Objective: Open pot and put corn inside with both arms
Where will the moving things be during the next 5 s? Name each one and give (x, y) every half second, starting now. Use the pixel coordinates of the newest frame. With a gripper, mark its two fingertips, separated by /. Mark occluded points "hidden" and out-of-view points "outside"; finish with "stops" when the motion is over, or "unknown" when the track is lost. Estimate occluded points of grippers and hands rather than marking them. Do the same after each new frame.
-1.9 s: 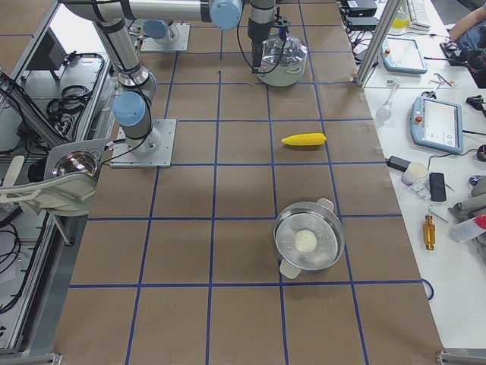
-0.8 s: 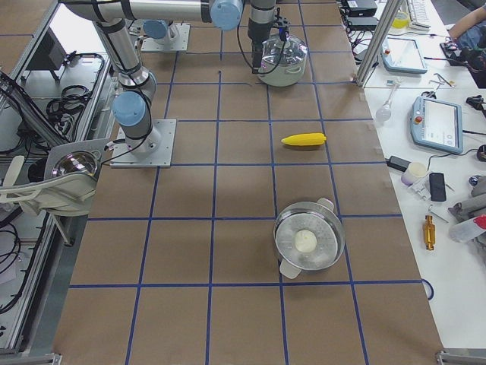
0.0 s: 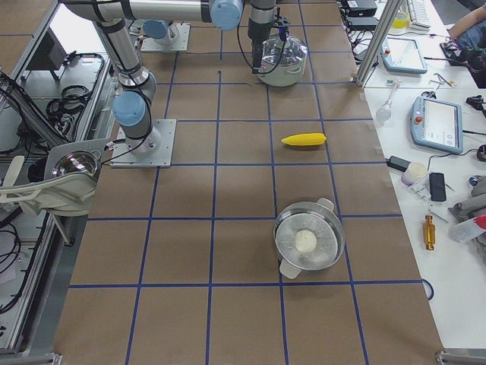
yellow corn cob: (305, 140) (305, 140) (305, 140) (305, 140) (305, 140) (305, 140) (305, 140) (305, 140) (305, 139) (304, 117) (304, 84)
glass pot lid: (282, 48) (282, 48) (282, 48) hidden hidden hidden hidden (282, 47) (282, 32) hidden hidden
right gripper: (256, 73)/(257, 66) (256, 73)/(257, 66) (258, 74)/(258, 67) (271, 87)/(271, 80) (287, 105)/(287, 97) (296, 119)/(296, 111) (300, 131)/(300, 123) (304, 142)/(304, 134) (305, 144)/(305, 137) (305, 122)/(304, 116) (304, 89)/(304, 82)
left gripper: outside outside (290, 16)/(289, 11) (289, 24)/(289, 19) (288, 35)/(287, 29) (287, 40)/(287, 34) (287, 41)/(287, 36) (286, 42)/(286, 38) (285, 28)/(285, 23) outside outside

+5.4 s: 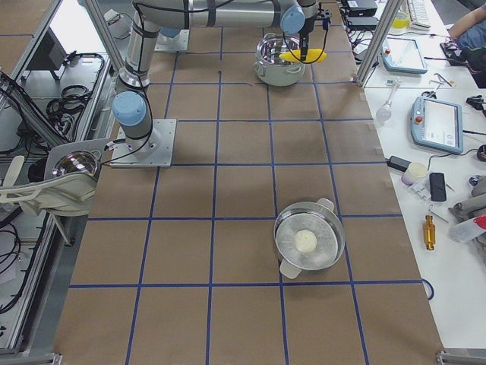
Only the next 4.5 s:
yellow corn cob: (303, 56) (294, 52) (286, 49) (283, 51) (282, 57) stops
right gripper: (303, 60)/(303, 54) (295, 57)/(295, 51) (287, 53)/(287, 48) (284, 55)/(284, 49) (284, 51)/(284, 45) (281, 54)/(281, 48) (275, 66)/(275, 59) (269, 77)/(269, 70) (264, 75)/(265, 68) (260, 72)/(261, 66)

